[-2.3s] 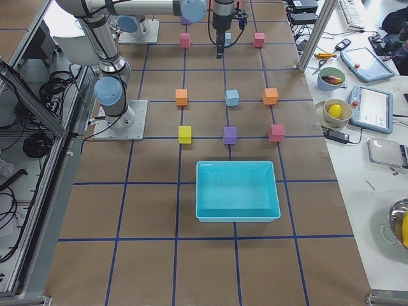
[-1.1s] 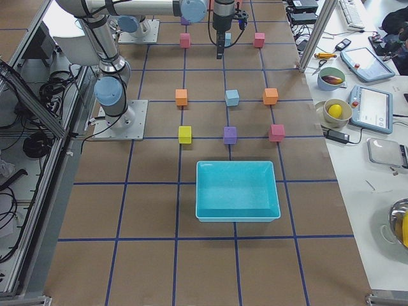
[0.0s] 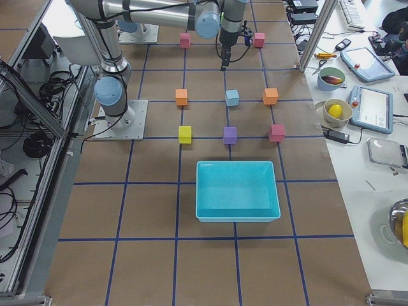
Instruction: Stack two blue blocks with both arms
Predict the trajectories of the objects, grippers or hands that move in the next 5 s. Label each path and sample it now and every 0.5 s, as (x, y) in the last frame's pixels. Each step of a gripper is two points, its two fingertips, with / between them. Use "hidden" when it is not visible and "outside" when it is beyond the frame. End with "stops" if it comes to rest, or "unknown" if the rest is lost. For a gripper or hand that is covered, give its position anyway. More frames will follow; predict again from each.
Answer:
light blue block: (232, 98) (232, 98) (232, 98) (233, 98) (233, 98) (238, 89) (244, 78) (250, 67) stops
left gripper: (223, 71)/(223, 65) (230, 84)/(230, 78) (237, 98)/(237, 91) (236, 100)/(236, 93) (235, 101)/(235, 95) (240, 93)/(239, 87) (246, 81)/(245, 75) (252, 69)/(251, 64) stops
right gripper: outside outside outside outside outside outside outside (227, 15)/(227, 10) (229, 18)/(229, 13) (230, 24)/(230, 19) (229, 32)/(229, 27)

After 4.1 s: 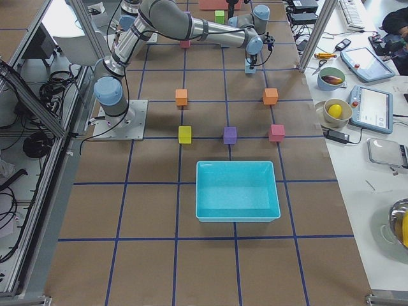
light blue block: (226, 40) (226, 40) (226, 40) (226, 40) (226, 40) hidden hidden (251, 46) (250, 50) (250, 54) (249, 56)
left gripper: (251, 69)/(251, 64) (251, 69)/(250, 64) (250, 70)/(250, 64) (250, 69)/(250, 63) (252, 64)/(251, 59) (246, 63)/(245, 58) (232, 62)/(232, 57) (218, 61)/(218, 56) stops
right gripper: (230, 18)/(230, 14) (229, 26)/(229, 21) (229, 34)/(229, 29) (228, 40)/(228, 35) (228, 42)/(228, 37) (234, 29)/(234, 25) (243, 36)/(242, 31) (251, 47)/(250, 42) (252, 52)/(251, 47) (251, 57)/(251, 52) (251, 59)/(250, 54)

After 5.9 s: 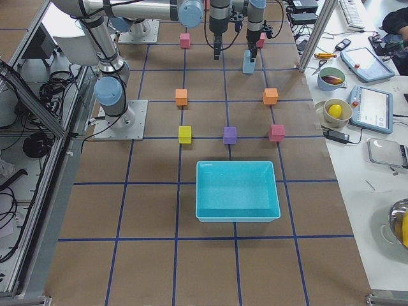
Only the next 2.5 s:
right gripper: (252, 62)/(252, 55) (249, 41)/(248, 35) (245, 20)/(245, 15) (237, 14)/(237, 9) (233, 11)/(233, 7) (232, 11)/(232, 7)

